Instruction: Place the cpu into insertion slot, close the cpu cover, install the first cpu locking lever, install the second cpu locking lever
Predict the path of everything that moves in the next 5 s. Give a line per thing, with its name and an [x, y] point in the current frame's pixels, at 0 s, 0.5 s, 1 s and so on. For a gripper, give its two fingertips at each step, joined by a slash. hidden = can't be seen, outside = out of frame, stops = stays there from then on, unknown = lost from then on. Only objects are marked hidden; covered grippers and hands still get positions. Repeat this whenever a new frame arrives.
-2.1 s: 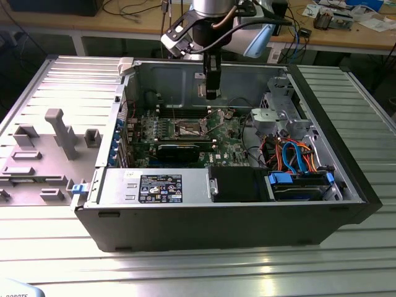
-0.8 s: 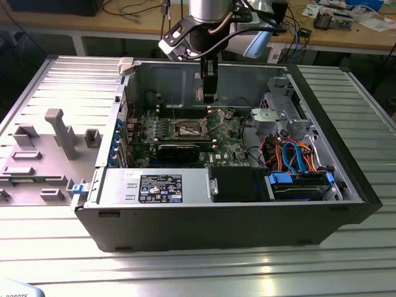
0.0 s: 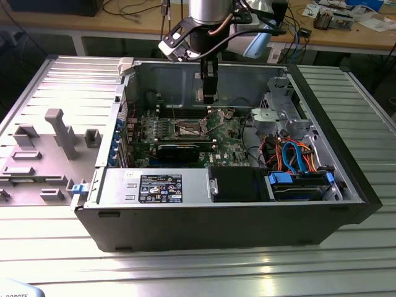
silver CPU chip: [207, 95] [207, 96] [207, 97] [204, 100] [201, 103] [199, 106] [199, 106] [199, 106] [199, 106] [198, 108] [198, 110]
gripper: [208, 103]/[207, 91] [208, 103]/[207, 91] [208, 104]/[206, 92] [205, 106]/[203, 94] [204, 110]/[202, 98] [201, 113]/[199, 101] [201, 113]/[199, 101] stops

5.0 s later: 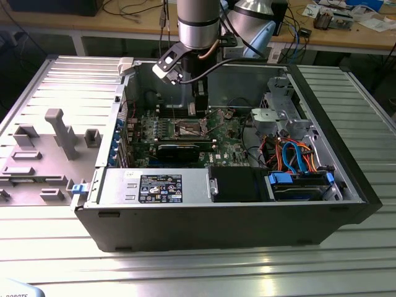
silver CPU chip: [198, 110] [197, 110] [196, 111] [195, 112] [194, 113] [194, 115] [193, 118] [193, 121] [192, 123] [190, 125] [189, 127]
gripper: [200, 116]/[198, 104] [200, 116]/[198, 104] [200, 116]/[198, 104] [198, 116]/[196, 104] [196, 119]/[195, 107] [195, 122]/[194, 110] [195, 125]/[194, 113] [194, 128]/[193, 116] [194, 130]/[193, 118] [193, 132]/[192, 120] [190, 137]/[190, 125]

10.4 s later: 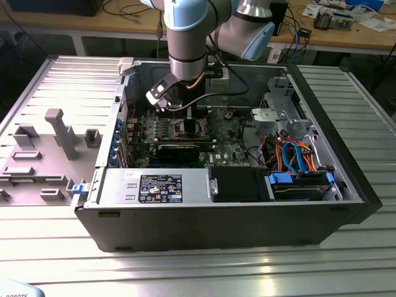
gripper: [191, 135]/[191, 122] [191, 135]/[191, 122] [191, 134]/[191, 120] [190, 131]/[190, 118] [189, 128]/[189, 120] [189, 124]/[189, 123] stops

